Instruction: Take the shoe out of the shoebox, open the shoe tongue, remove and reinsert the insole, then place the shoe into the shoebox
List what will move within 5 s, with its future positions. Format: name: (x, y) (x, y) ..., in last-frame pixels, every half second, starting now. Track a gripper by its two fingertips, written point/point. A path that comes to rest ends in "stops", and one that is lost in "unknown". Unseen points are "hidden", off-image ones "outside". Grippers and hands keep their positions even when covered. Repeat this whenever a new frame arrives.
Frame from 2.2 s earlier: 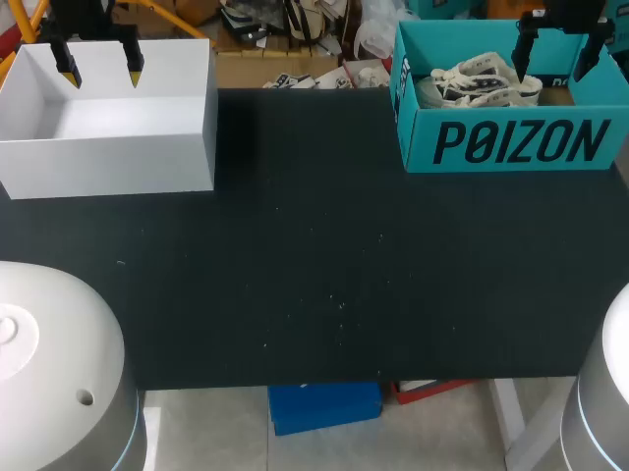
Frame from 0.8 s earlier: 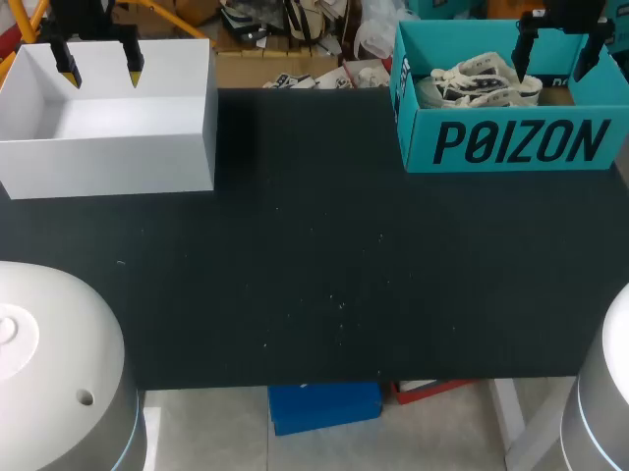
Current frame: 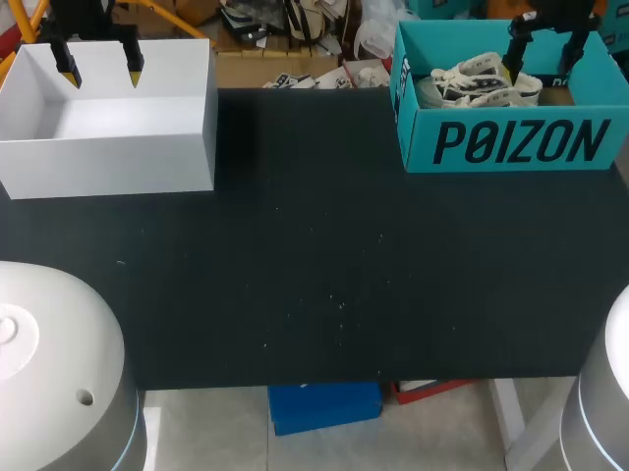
robot's right gripper: (511, 83)/(555, 75) (520, 83)/(547, 62) (522, 85)/(546, 62) (516, 77)/(531, 49) (483, 82)/(490, 49) (474, 79)/(476, 49) (489, 77)/(491, 61) (497, 91)/(498, 79) (501, 106)/(503, 95) (495, 121)/(497, 111) (494, 117)/(494, 117)

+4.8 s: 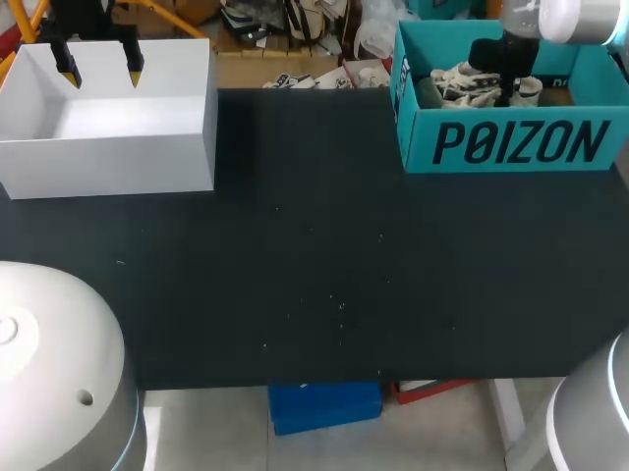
black and white canvas shoe: (482, 111) (492, 99) (502, 86) (512, 53) (521, 29) (472, 86) (422, 143) (371, 183) (326, 214) (310, 225) (316, 231)
robot's right gripper: (495, 119)/(495, 116) (496, 105)/(496, 105) (508, 75)/(508, 75) (521, 38)/(521, 38) (531, 12)/(531, 12) (499, 56)/(499, 56) (431, 128)/(431, 128) (369, 189)/(369, 188) (329, 199)/(329, 199) (318, 209)/(318, 208) (324, 216)/(324, 216)

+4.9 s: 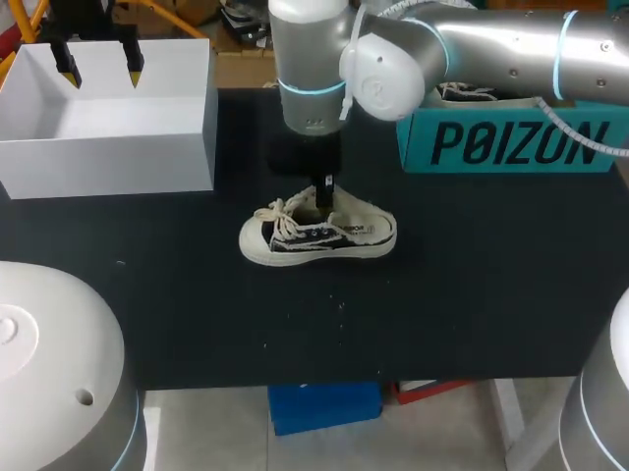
robot's right gripper: (324, 215)/(324, 214) (323, 220)/(323, 218) (332, 213)/(336, 188) (356, 207)/(354, 178) (368, 207)/(365, 176) (369, 207)/(366, 176) (370, 210)/(364, 178) (379, 230)/(375, 194) (380, 246)/(375, 209) (381, 248)/(379, 210) (375, 257)/(373, 220)

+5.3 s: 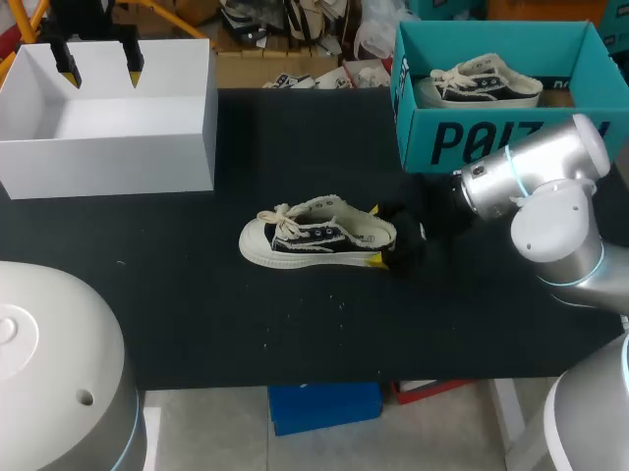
robot's left gripper: (80, 84)/(131, 84) (80, 84)/(131, 84) (80, 84)/(131, 84) (85, 89)/(137, 89) (139, 96)/(192, 100) (183, 106)/(235, 113) (190, 104)/(243, 109) (235, 134)/(287, 142) (269, 161)/(320, 172) (271, 161)/(321, 171) (282, 182)/(331, 195)

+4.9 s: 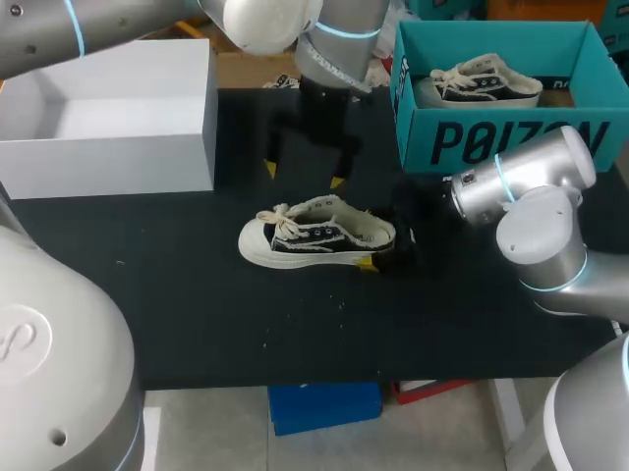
robot's left gripper: (277, 174)/(327, 186) (300, 203)/(347, 218) (308, 210)/(352, 229) (306, 212)/(350, 231) (288, 214)/(333, 230) (287, 217)/(325, 232) (307, 224)/(313, 226) (314, 215)/(315, 215) (300, 213)/(301, 214) (274, 222)/(275, 222) (262, 229)/(263, 229)

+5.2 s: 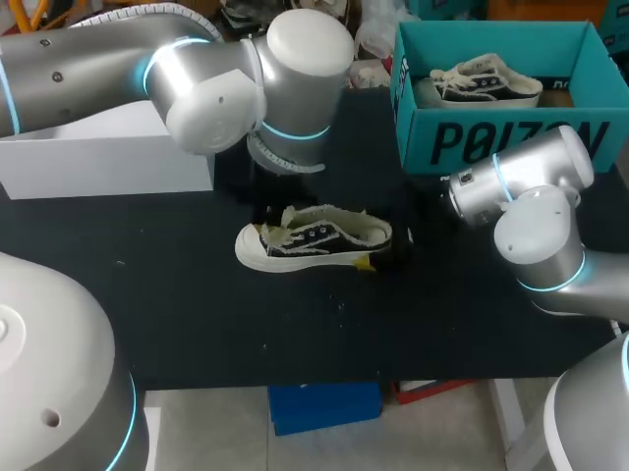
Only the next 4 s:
robot's left gripper: (260, 230)/(261, 231) (257, 223)/(276, 228) (275, 191)/(314, 219) (316, 174)/(336, 201) (321, 187)/(322, 190) (324, 190)/(324, 190) (328, 197)/(328, 197) (332, 201)/(332, 201) (325, 202)/(325, 202)

